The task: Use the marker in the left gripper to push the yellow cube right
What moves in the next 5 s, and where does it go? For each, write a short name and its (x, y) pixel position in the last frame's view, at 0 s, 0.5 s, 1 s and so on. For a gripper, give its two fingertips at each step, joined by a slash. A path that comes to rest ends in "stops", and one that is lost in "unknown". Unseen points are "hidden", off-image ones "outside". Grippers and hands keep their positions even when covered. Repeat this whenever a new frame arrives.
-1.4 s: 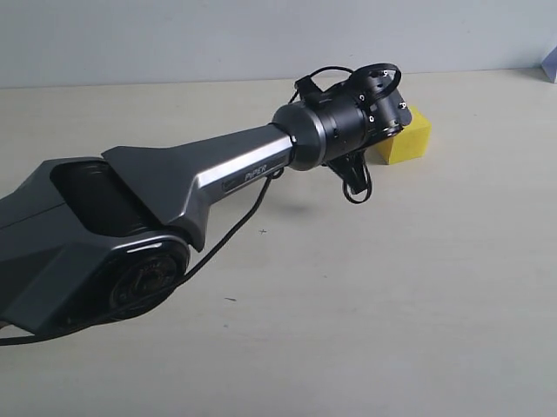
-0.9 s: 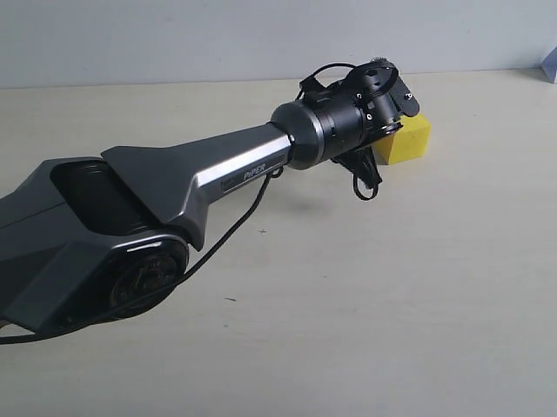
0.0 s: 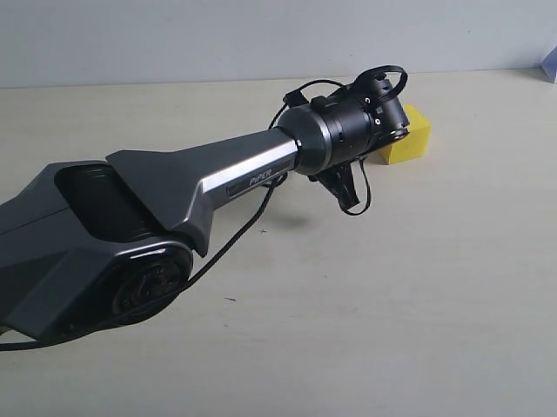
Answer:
black and white marker: hidden hidden hidden (342, 150) (343, 142) (298, 148) (242, 187) (255, 217) (259, 228) (262, 228) (263, 230)
robot's left gripper: (302, 155)/(309, 167) (302, 160)/(308, 171) (326, 152)/(334, 163) (330, 146)/(339, 156) (333, 122)/(343, 131) (305, 147)/(319, 154) (217, 185)/(233, 189) (246, 228)/(262, 228) (256, 238)/(271, 236) (257, 237)/(273, 235) (258, 243)/(273, 241)

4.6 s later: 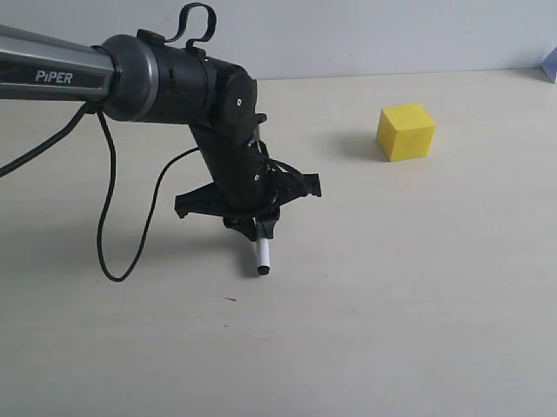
robot's left gripper: (257, 237)/(273, 235) (258, 243)/(273, 241) (251, 244)/(282, 240) (225, 123)/(226, 123) (121, 96)/(122, 97) (102, 83)/(103, 83) outside outside stops

